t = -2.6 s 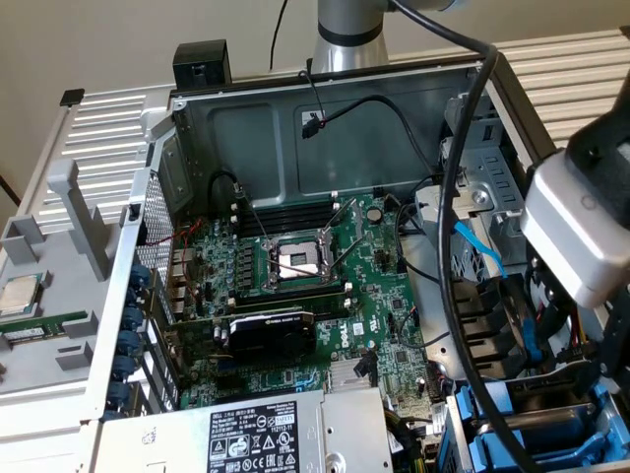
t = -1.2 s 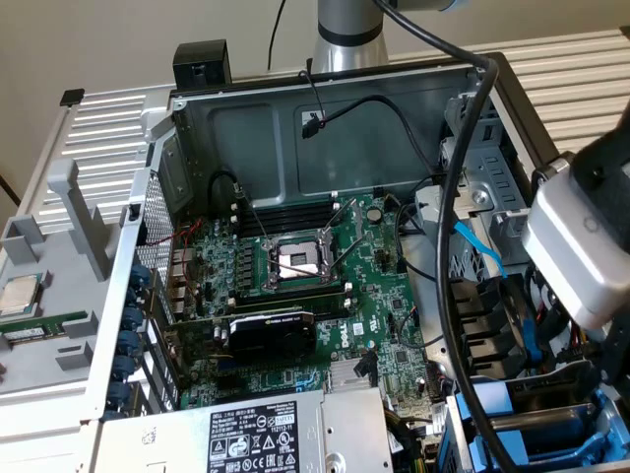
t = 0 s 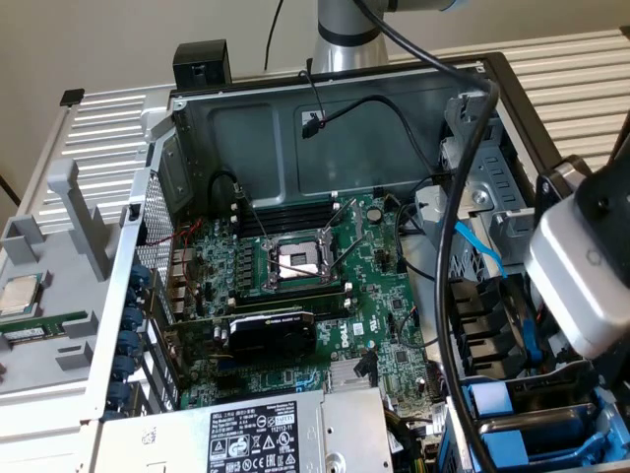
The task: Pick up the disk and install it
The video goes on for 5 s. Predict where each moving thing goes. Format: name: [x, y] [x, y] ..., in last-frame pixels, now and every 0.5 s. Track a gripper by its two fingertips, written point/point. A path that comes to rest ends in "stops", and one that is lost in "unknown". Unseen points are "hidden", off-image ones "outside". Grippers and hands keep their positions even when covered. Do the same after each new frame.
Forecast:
black two-finger gripper: [543, 349]/[577, 404] [543, 352]/[577, 406] [542, 353]/[575, 407] [539, 353]/[573, 408] [538, 354]/[571, 410] [537, 355]/[569, 411] [536, 357]/[567, 413] stops

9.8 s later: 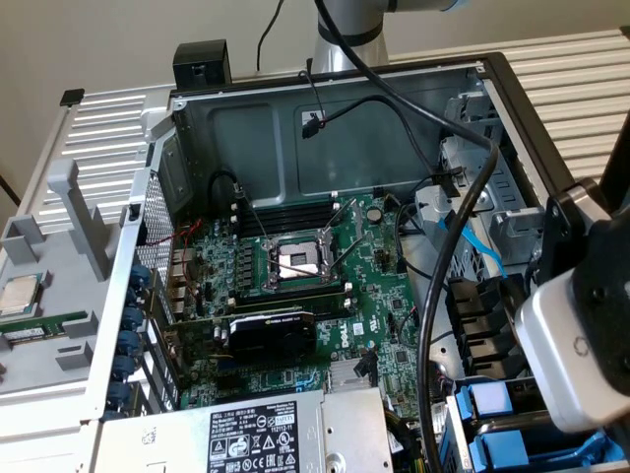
black two-finger gripper: [538, 366]/[568, 422] [538, 366]/[568, 422] [538, 366]/[568, 422] [538, 366]/[568, 422] [538, 366]/[568, 422] [538, 366]/[568, 422] [538, 366]/[568, 422] [541, 373]/[562, 413] [545, 386]/[552, 399] stops

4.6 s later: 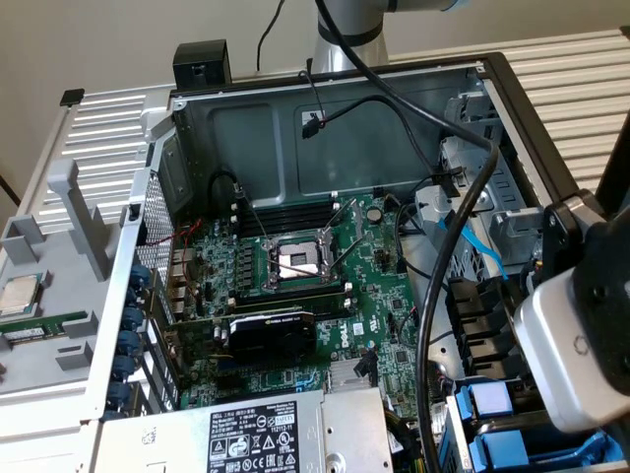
black two-finger gripper: [545, 386]/[552, 399] [545, 385]/[552, 398] [545, 384]/[552, 396] [545, 382]/[552, 394] [545, 380]/[552, 391] [544, 377]/[551, 389] stops

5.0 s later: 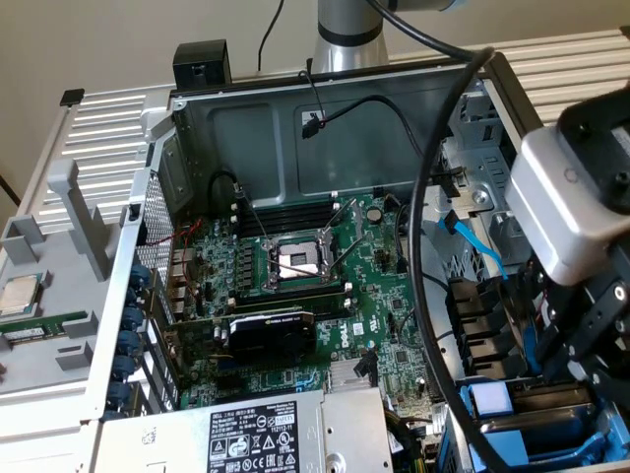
black two-finger gripper: [542, 374]/[548, 386] [542, 374]/[548, 386] [543, 374]/[549, 386] [543, 374]/[549, 386] [545, 373]/[550, 385] [546, 372]/[552, 383] [547, 371]/[553, 382] [548, 370]/[554, 381] [552, 366]/[558, 376] [556, 361]/[562, 372] [557, 357]/[563, 368]

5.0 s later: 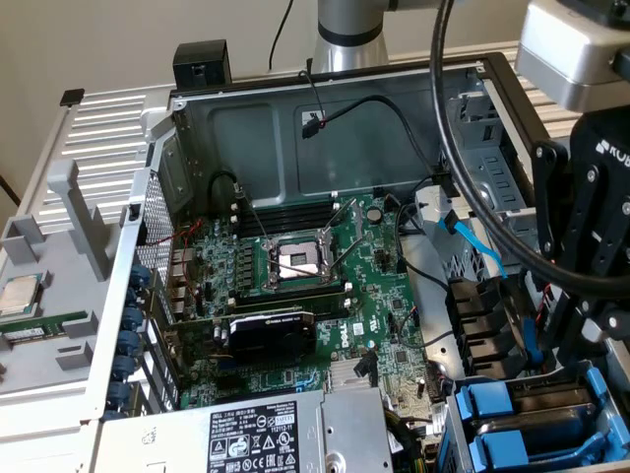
black two-finger gripper: [557, 357]/[563, 368] [557, 354]/[562, 365] [556, 352]/[562, 363] [554, 351]/[560, 362] [553, 349]/[559, 360] [550, 347]/[556, 358] [546, 345]/[552, 355] stops

